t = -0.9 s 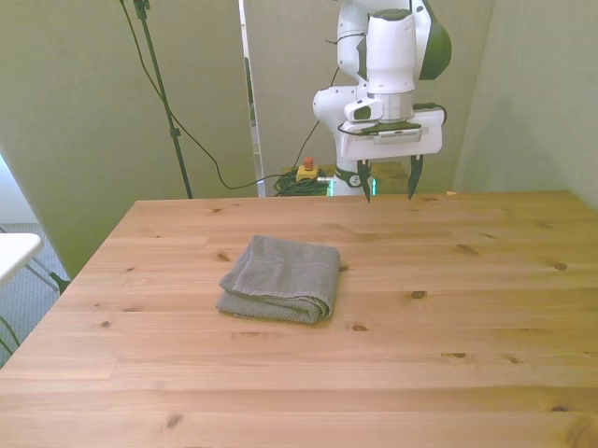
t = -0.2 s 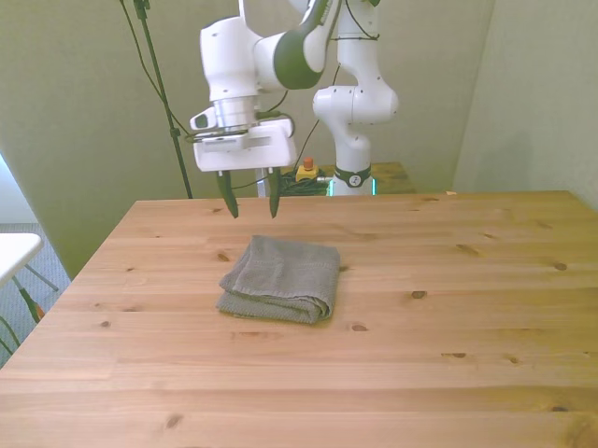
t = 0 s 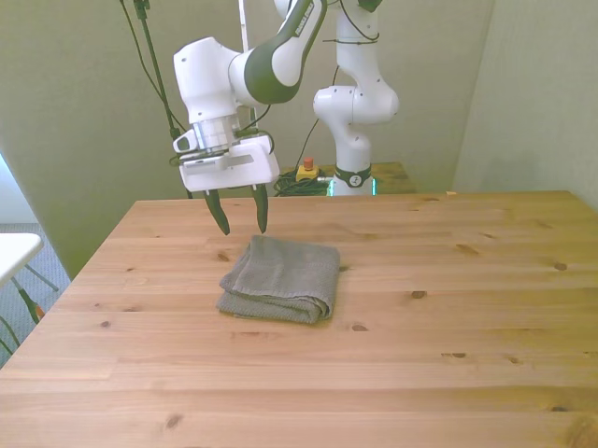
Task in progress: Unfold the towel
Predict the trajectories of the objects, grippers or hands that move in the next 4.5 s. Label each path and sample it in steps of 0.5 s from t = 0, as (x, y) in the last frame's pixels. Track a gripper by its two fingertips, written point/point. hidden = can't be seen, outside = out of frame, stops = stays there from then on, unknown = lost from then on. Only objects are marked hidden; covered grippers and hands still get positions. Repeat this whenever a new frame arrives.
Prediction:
gray towel: (282, 279) (282, 279) (284, 279) (284, 279) (285, 279) (286, 277) (303, 278) (349, 280) (374, 286) (376, 290)
gripper: (229, 229)/(262, 228) (246, 248)/(277, 240) (253, 242)/(283, 230) (257, 247)/(282, 235) (265, 245)/(275, 240) (272, 231)/(273, 231) (330, 213)/(330, 213) (422, 226)/(422, 226) (426, 214)/(427, 209) (422, 235)/(435, 219)

